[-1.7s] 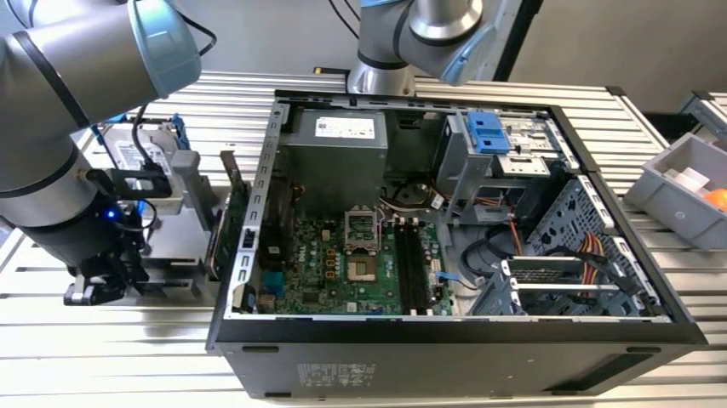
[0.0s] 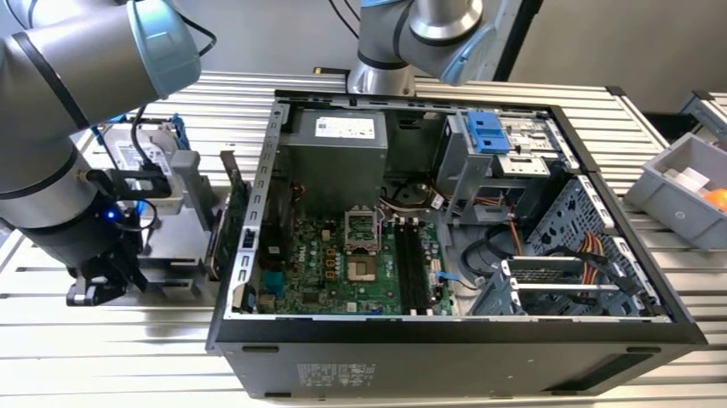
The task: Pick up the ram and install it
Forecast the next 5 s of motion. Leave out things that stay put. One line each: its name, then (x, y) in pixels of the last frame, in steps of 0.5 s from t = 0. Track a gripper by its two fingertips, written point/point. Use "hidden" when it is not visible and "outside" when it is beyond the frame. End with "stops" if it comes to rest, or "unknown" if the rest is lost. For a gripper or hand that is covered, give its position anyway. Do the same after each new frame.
RAM stick: (139, 287) (139, 287) (139, 287) (138, 286) (136, 283) (133, 279) (130, 276) (128, 273) (126, 270) (123, 267) (121, 265)
gripper: (136, 287)/(136, 287) (136, 287)/(136, 287) (136, 287)/(136, 287) (136, 286)/(136, 286) (133, 282)/(133, 282) (130, 279)/(130, 279) (128, 276)/(128, 276) (126, 273)/(126, 273) (123, 270)/(123, 270) (121, 266)/(121, 266) (118, 263)/(118, 263)

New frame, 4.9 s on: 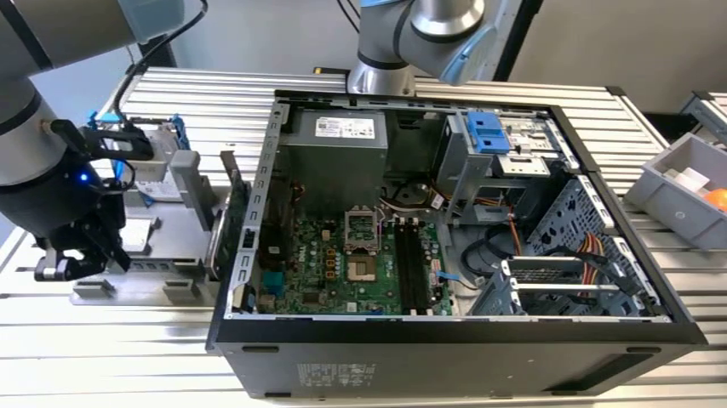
RAM stick: (122, 265) (119, 262) (117, 260) (116, 257) (114, 255) (112, 253) (110, 250) (108, 247) (105, 245) (103, 242) (102, 240)
gripper: (119, 264)/(119, 264) (116, 261)/(116, 261) (114, 258)/(114, 258) (112, 256)/(112, 256) (111, 254)/(111, 254) (109, 251)/(109, 251) (107, 249)/(107, 249) (105, 246)/(105, 246) (103, 244)/(103, 244) (101, 241)/(101, 241) (99, 239)/(99, 239)

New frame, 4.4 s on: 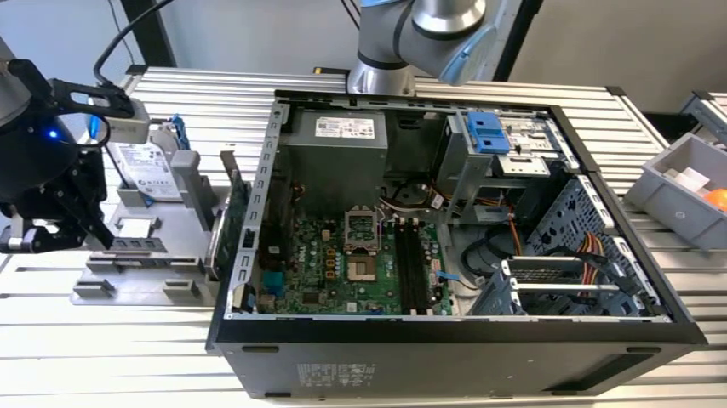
RAM stick: (103, 243) (102, 240) (100, 238) (99, 236) (96, 233) (95, 231) (93, 230) (91, 228) (88, 225) (86, 222) (83, 219)
gripper: (101, 242)/(101, 242) (99, 239)/(99, 239) (98, 237)/(98, 237) (96, 234)/(96, 234) (94, 232)/(94, 232) (92, 230)/(92, 230) (91, 228)/(91, 228) (89, 226)/(89, 226) (87, 223)/(87, 223) (85, 220)/(85, 220) (82, 217)/(82, 217)

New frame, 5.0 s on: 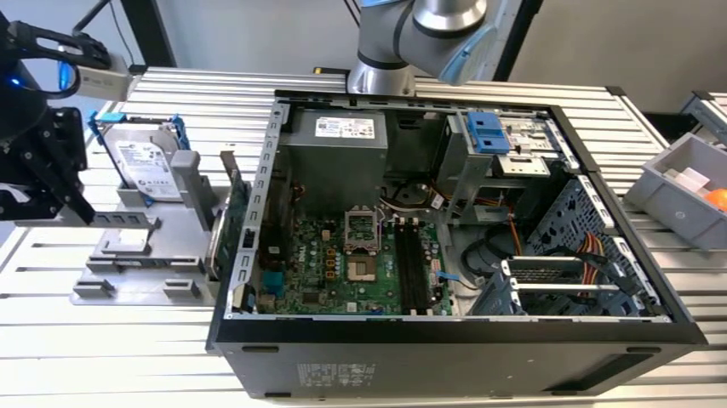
RAM stick: (83, 219) (80, 215) (78, 214) (76, 213) (75, 212) (74, 211) (73, 210) (71, 208) (67, 203) (63, 198) (59, 193)
gripper: (82, 217)/(82, 217) (80, 214)/(80, 214) (78, 212)/(78, 212) (77, 210)/(77, 210) (76, 210)/(76, 210) (76, 209)/(76, 209) (76, 209)/(76, 209) (73, 206)/(73, 206) (69, 200)/(69, 200) (65, 195)/(65, 195) (61, 190)/(61, 190)

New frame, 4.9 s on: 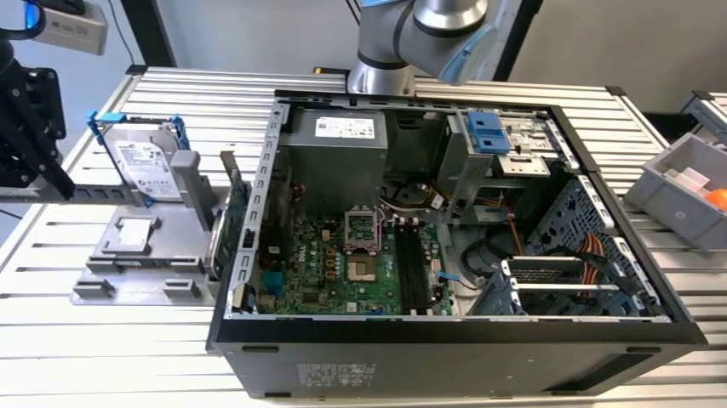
RAM stick: (60, 194) (56, 190) (52, 185) (48, 180) (46, 179) (47, 178) (52, 178) (57, 178) (60, 178) stops
gripper: (62, 191)/(62, 191) (58, 186)/(58, 186) (54, 181)/(54, 181) (50, 176)/(50, 176) (49, 174)/(49, 174) (49, 174)/(49, 174) (57, 174)/(57, 174) (66, 175)/(66, 175) stops

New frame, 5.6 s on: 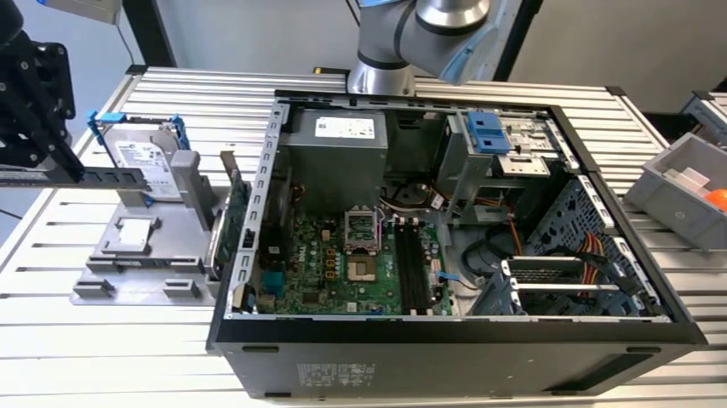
RAM stick: (67, 178) (69, 178) (72, 178) (77, 178) (87, 178) (96, 178) (104, 178) (113, 178) (124, 178) (135, 178) (143, 178)
gripper: (72, 175)/(72, 175) (75, 175)/(75, 175) (76, 175)/(76, 175) (86, 175)/(86, 175) (94, 175)/(94, 175) (104, 175)/(104, 175) (112, 175)/(112, 175) (123, 176)/(123, 176) (134, 176)/(134, 176) (145, 176)/(145, 176) (154, 176)/(154, 176)

